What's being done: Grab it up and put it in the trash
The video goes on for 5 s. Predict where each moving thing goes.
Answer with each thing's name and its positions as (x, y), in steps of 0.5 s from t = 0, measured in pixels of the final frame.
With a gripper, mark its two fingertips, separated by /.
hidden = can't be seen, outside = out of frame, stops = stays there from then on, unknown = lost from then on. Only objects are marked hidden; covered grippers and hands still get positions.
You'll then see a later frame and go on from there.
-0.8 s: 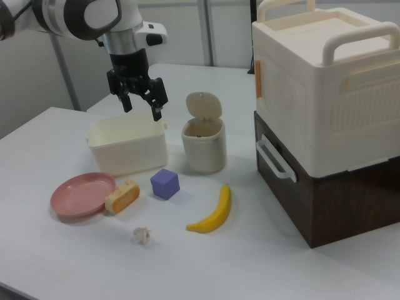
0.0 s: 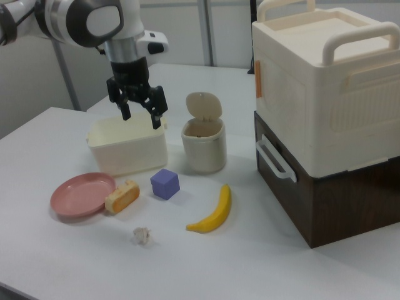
crumpled white paper ball: (141, 236) (141, 236) (141, 236) (141, 236) (141, 236) (141, 236) (143, 234) (147, 229) (151, 224) (156, 188) (168, 140)
gripper: (157, 127)/(129, 119) (147, 147)/(120, 140) (147, 175)/(120, 169) (143, 200)/(115, 197) (142, 208)/(113, 207) (146, 226)/(117, 226) (149, 231)/(123, 231) (150, 232)/(131, 232) (149, 235)/(142, 235) (154, 198)/(152, 198) (167, 122)/(165, 122)

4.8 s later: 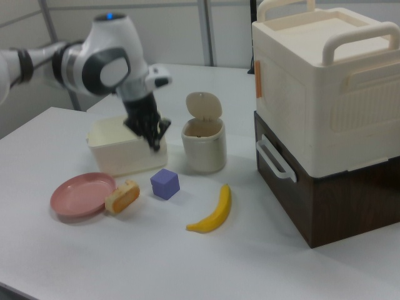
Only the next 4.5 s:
crumpled white paper ball: (159, 148) (178, 133) (197, 119) hidden hidden hidden hidden hidden hidden hidden
gripper: (157, 152)/(155, 151) (182, 111)/(180, 111) (199, 115)/(198, 114) (200, 121)/(199, 120) (201, 125)/(192, 116) (199, 122)/(182, 116) (181, 126)/(157, 124) (172, 117)/(146, 111) (165, 121)/(140, 112) (162, 122)/(138, 112)

